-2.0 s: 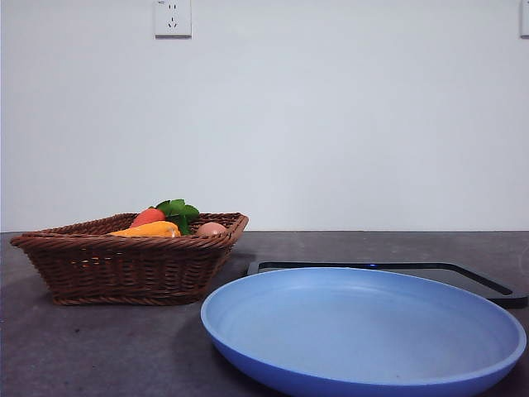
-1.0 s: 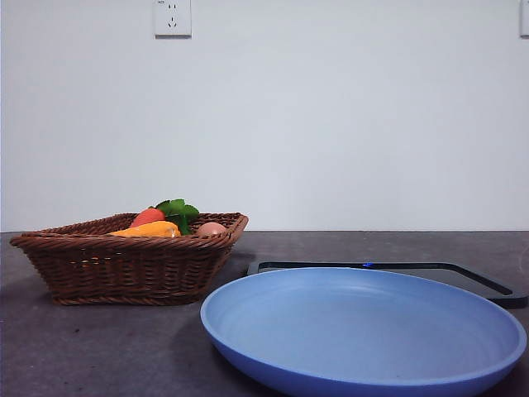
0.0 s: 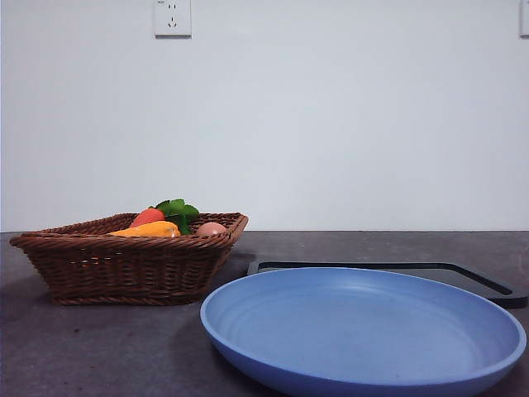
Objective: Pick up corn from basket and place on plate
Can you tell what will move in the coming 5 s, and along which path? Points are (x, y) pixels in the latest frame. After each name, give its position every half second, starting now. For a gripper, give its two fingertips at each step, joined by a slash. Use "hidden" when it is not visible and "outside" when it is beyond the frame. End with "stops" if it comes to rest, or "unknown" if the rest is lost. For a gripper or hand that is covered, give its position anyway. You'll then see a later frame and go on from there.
yellow corn cob: (131, 243) (131, 243) (131, 243) (131, 243) (131, 243) (131, 243) (131, 244) (129, 244) (160, 193) (230, 102) (260, 154)
blue plate: (363, 332) (363, 332) (363, 332) (363, 332) (371, 293) (381, 148) (384, 116) (384, 116) (355, 138) (295, 180) (293, 177)
left gripper: outside outside outside outside outside (55, 147)/(108, 126) (124, 212)/(170, 210) (132, 240)/(173, 242) (164, 186)/(203, 189) (235, 93)/(283, 91) (262, 147)/(315, 140)
right gripper: outside outside (457, 219)/(511, 248) (448, 319)/(462, 324) (453, 250)/(465, 255) (471, 124)/(483, 130) (477, 96)/(488, 103) (477, 96)/(488, 103) (446, 123)/(457, 129) (385, 177)/(394, 182) (383, 175)/(392, 180)

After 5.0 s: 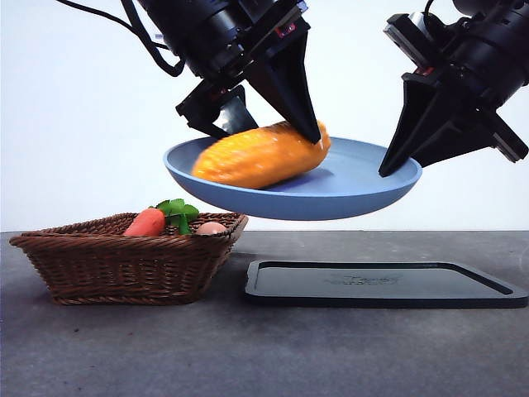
yellow corn cob: (261, 156) (276, 159) (321, 171) (378, 229) (374, 258) stops
blue plate: (293, 177) (293, 177) (303, 179) (369, 228) (366, 260) (366, 265) stops
left gripper: (263, 149)/(317, 141) (263, 141)/(319, 122) (274, 56)/(326, 13) (271, 35)/(322, 0) (271, 35)/(322, 0) (269, 36)/(321, 0) (272, 34)/(323, 0) (286, 21)/(336, 0) (297, 10)/(346, 0) outside outside
right gripper: (383, 175)/(392, 179) (383, 175)/(392, 180) (397, 170)/(405, 175) (444, 225)/(451, 230) (440, 260)/(447, 264) (435, 235)/(461, 252) (466, 67)/(494, 91) (476, 0)/(504, 34) (471, 0)/(499, 33) (468, 0)/(496, 32) (465, 0)/(494, 31)

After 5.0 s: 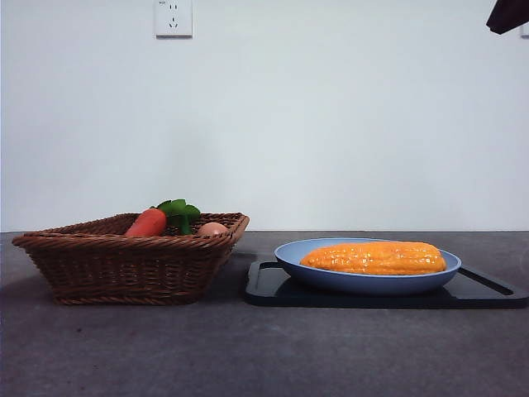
right gripper: (465, 0)/(493, 31) (458, 0)/(486, 28) (458, 0)/(486, 28) (458, 0)/(486, 28) (456, 0)/(484, 27) (453, 0)/(481, 26) (449, 0)/(477, 24) outside outside outside outside

